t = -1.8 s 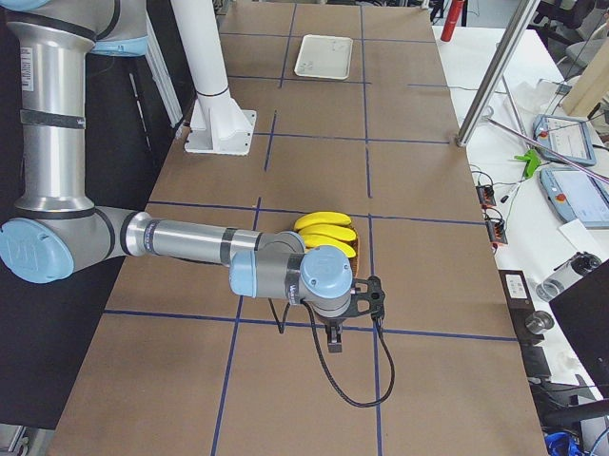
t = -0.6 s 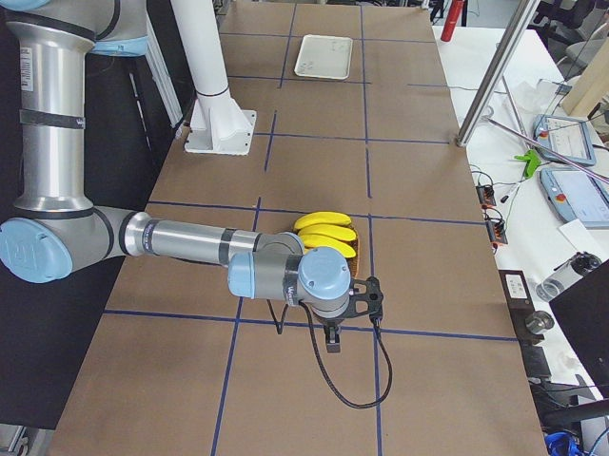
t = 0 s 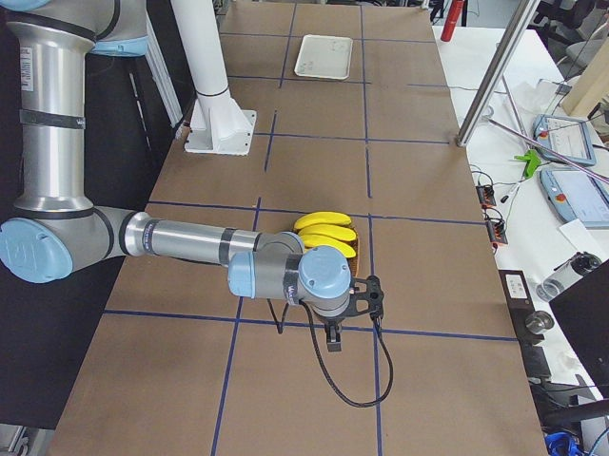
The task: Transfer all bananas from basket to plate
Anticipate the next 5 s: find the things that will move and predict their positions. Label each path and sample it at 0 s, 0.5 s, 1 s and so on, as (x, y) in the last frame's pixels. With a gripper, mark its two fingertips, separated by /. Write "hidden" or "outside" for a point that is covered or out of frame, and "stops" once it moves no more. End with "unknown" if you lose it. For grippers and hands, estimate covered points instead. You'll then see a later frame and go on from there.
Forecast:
robot's right gripper: (333, 303)/(335, 340) (333, 302)/(336, 339) (344, 288)/(350, 324) (355, 255)/(360, 288) (355, 216)/(359, 244) (344, 184)/(346, 209) (324, 189)/(327, 212) (315, 202)/(319, 222) (314, 208)/(317, 222) stops

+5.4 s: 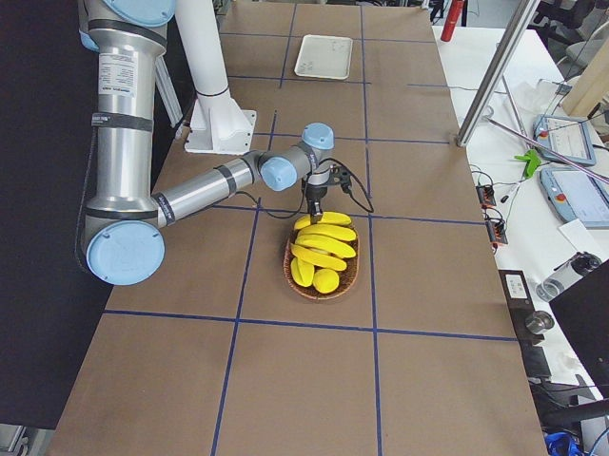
yellow banana: (323, 219) (323, 218) (324, 217) (327, 205) (331, 179) (330, 149) (329, 118) (328, 109) (327, 103) stops
robot's left gripper: outside outside outside outside outside/(349, 2) (353, 19)/(355, 23) (356, 39)/(361, 38) (341, 74)/(351, 68) (324, 96)/(334, 89) (317, 107)/(327, 101) (319, 110)/(328, 105)
robot's right gripper: (311, 212)/(314, 223) (311, 214)/(313, 224) (311, 215)/(313, 222) (314, 203)/(316, 210) (325, 170)/(325, 178) (331, 130)/(329, 139) (313, 112)/(313, 120) (309, 103)/(309, 111) (309, 100)/(309, 108) stops

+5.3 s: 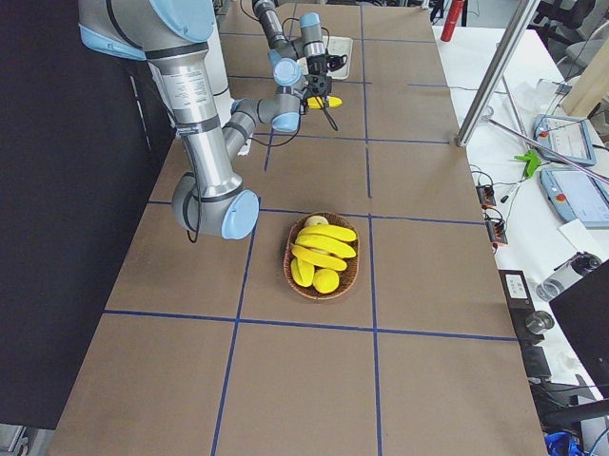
yellow banana: (324, 102) (331, 90) (337, 79) (341, 68) (335, 56) (328, 44) stops
robot's left gripper: (323, 111)/(326, 109) (326, 108)/(330, 106) (338, 101)/(342, 100) (346, 70)/(348, 71) (331, 49)/(332, 51) (330, 46)/(331, 48) (332, 43)/(333, 47) (333, 40)/(335, 48) (336, 40)/(339, 48) (338, 43)/(342, 50) (340, 44)/(345, 51)
robot's right gripper: (306, 99)/(307, 107) (306, 94)/(306, 111) (307, 90)/(308, 113) (326, 104)/(326, 128) (333, 127)/(333, 149) (333, 142)/(334, 163) (334, 144)/(335, 165) (335, 146)/(336, 167) (333, 168)/(337, 190) (324, 200)/(326, 223) (319, 222)/(320, 238)

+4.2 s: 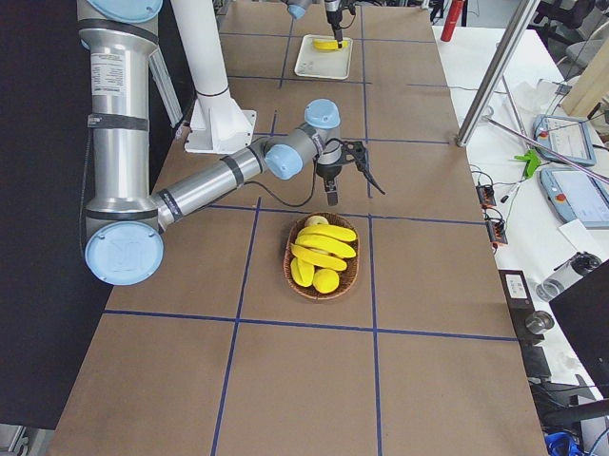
yellow banana: (326, 245) (326, 245) (326, 245) (326, 245) (326, 245) (326, 245) (326, 245) (333, 229) (341, 211) (349, 192) (344, 160)
robot's left gripper: (337, 41)/(340, 49) (339, 43)/(344, 50) (340, 45)/(345, 52) (342, 46)/(347, 53) (342, 47)/(347, 53) (342, 47)/(347, 53) (343, 47)/(348, 53) (343, 47)/(348, 54) (343, 47)/(348, 54) (344, 47)/(349, 54) (349, 51)/(356, 56)
robot's right gripper: (329, 183)/(333, 206) (322, 209)/(324, 229) (318, 226)/(319, 241) (316, 230)/(317, 244) (315, 232)/(316, 245) (314, 235)/(315, 247) (312, 237)/(313, 248) (312, 237)/(313, 246) (317, 227)/(318, 236) (329, 193)/(329, 204) (345, 141)/(344, 150)

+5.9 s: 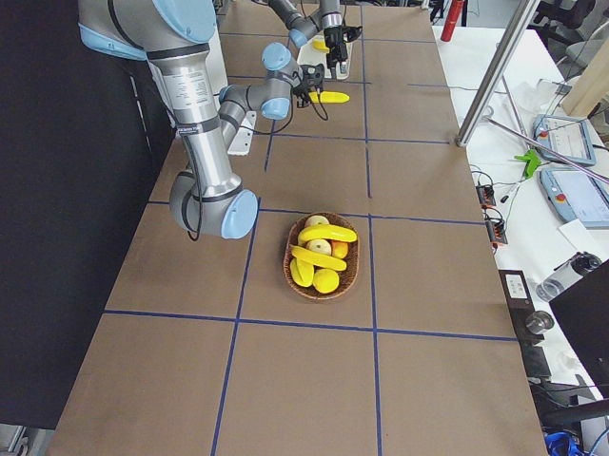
yellow banana: (328, 97) (327, 93) (325, 90) (325, 90) (328, 83) (333, 71) (338, 59) (336, 54) (331, 53) stops
robot's left gripper: (335, 80)/(343, 75) (329, 85)/(338, 79) (322, 94)/(330, 88) (322, 102)/(327, 98) (329, 98)/(331, 95) (336, 94)/(339, 92) (347, 72)/(349, 71) (335, 52)/(335, 53) (330, 47)/(330, 50) (330, 47)/(330, 51) (330, 41)/(331, 47)
robot's right gripper: (311, 94)/(311, 103) (308, 89)/(308, 97) (308, 87)/(308, 95) (307, 87)/(307, 96) (305, 85)/(304, 99) (309, 76)/(307, 100) (331, 95)/(328, 118) (330, 129)/(329, 151) (327, 143)/(327, 165) (328, 145)/(327, 167) (326, 161)/(326, 184)

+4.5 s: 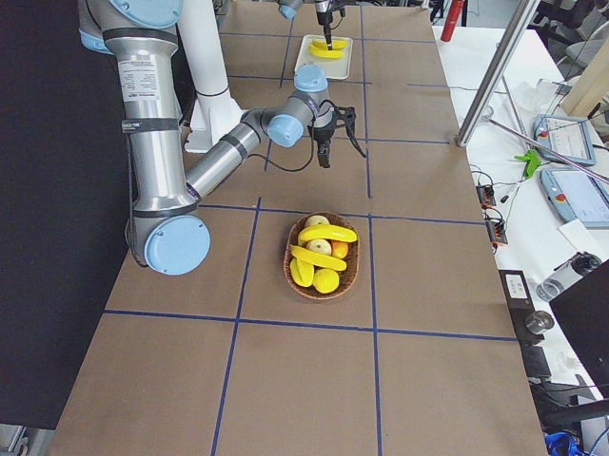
yellow banana: (318, 257) (318, 257) (318, 257) (318, 257) (318, 258) (318, 258) (319, 258) (334, 251) (350, 235) (354, 186) (358, 138)
robot's left gripper: (330, 47)/(330, 51) (330, 42)/(330, 48) (336, 31)/(338, 34) (338, 30)/(341, 33) (338, 30)/(341, 33) (339, 31)/(341, 34) (340, 31)/(343, 34) (340, 31)/(343, 35) (343, 32)/(345, 35) (349, 39)/(353, 41) (349, 56)/(357, 56)
robot's right gripper: (328, 145)/(327, 167) (327, 159)/(327, 182) (313, 194)/(314, 219) (305, 230)/(303, 257) (306, 243)/(300, 270) (306, 244)/(301, 269) (304, 248)/(301, 266) (309, 251)/(308, 263) (336, 229)/(335, 242) (362, 171)/(362, 182) (352, 131)/(352, 141)

